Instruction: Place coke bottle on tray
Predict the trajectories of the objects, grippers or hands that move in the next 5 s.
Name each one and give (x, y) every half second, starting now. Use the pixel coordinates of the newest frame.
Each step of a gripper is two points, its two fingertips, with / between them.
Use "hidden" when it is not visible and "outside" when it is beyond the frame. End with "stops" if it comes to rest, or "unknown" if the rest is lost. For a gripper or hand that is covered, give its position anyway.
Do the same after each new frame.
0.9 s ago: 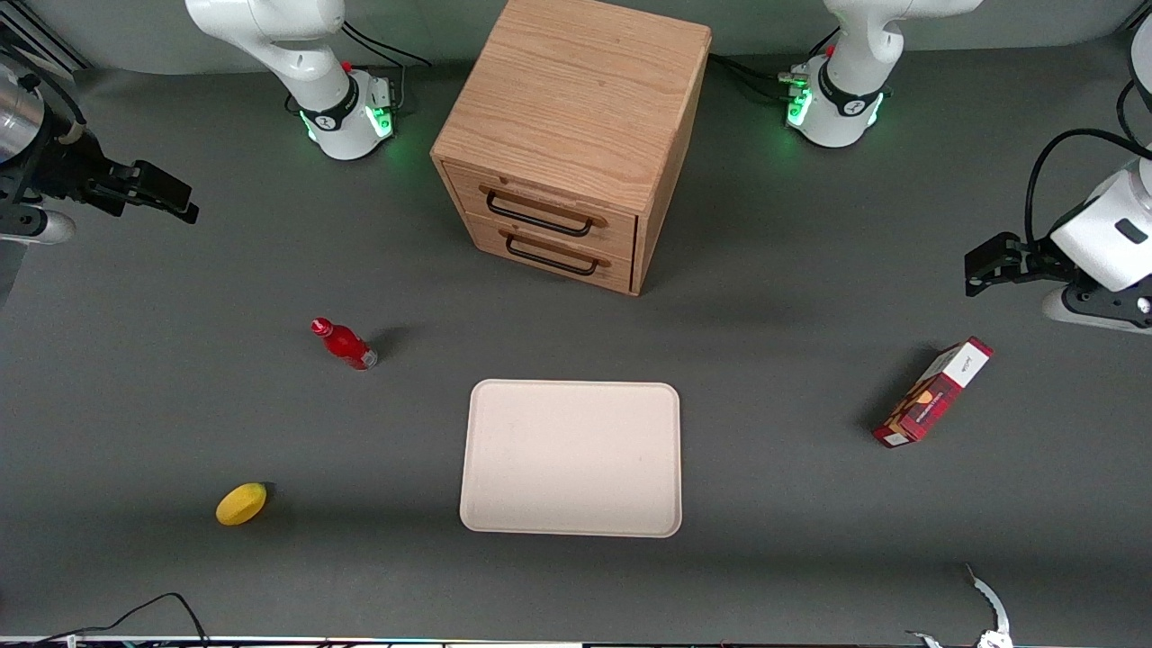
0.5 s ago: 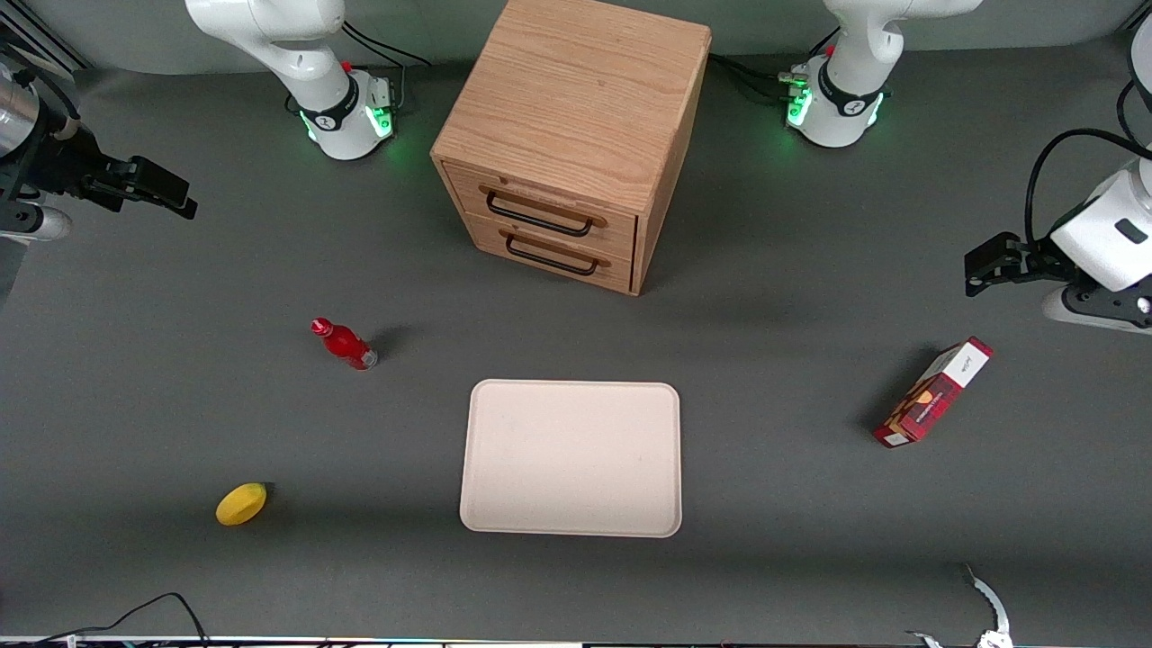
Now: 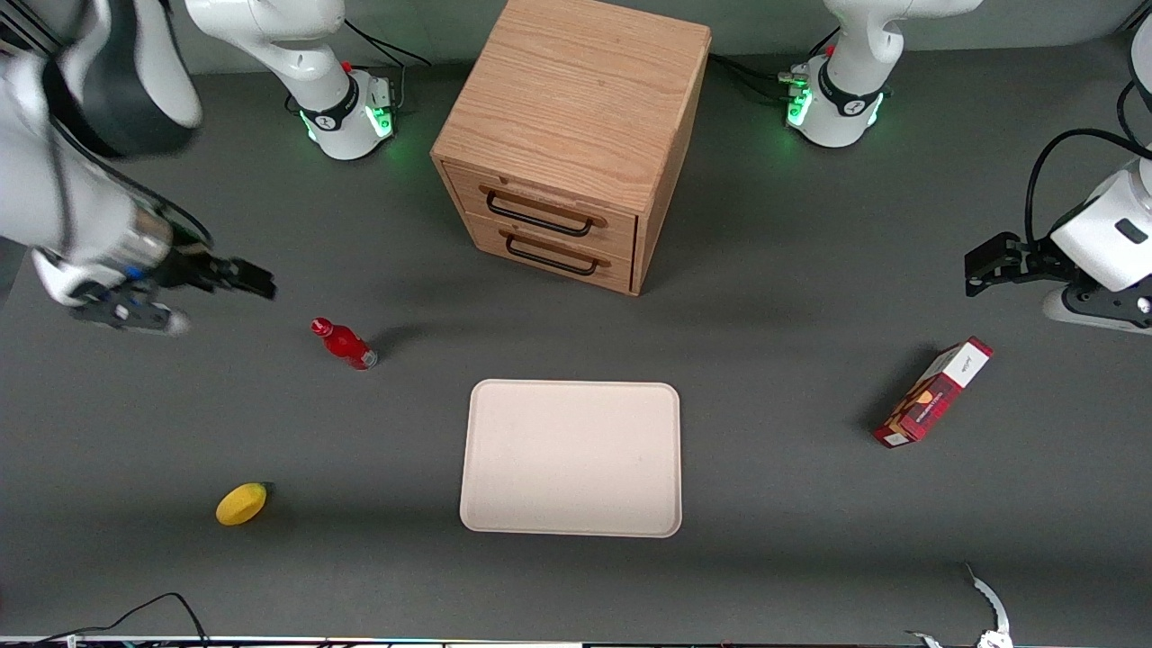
red coke bottle: (346, 344) (346, 344) (345, 344) (340, 343) (312, 340) (284, 337) (404, 426) (470, 470) (481, 473) stops
gripper: (212, 283)/(268, 289) (308, 333)/(354, 342) (309, 325)/(344, 332) (317, 327)/(333, 330) (281, 321)/(299, 324) (252, 312)/(274, 316) (400, 417)/(416, 427) (453, 449)/(467, 460) (456, 449)/(478, 467) (395, 428)/(443, 461) (177, 268)/(248, 285)

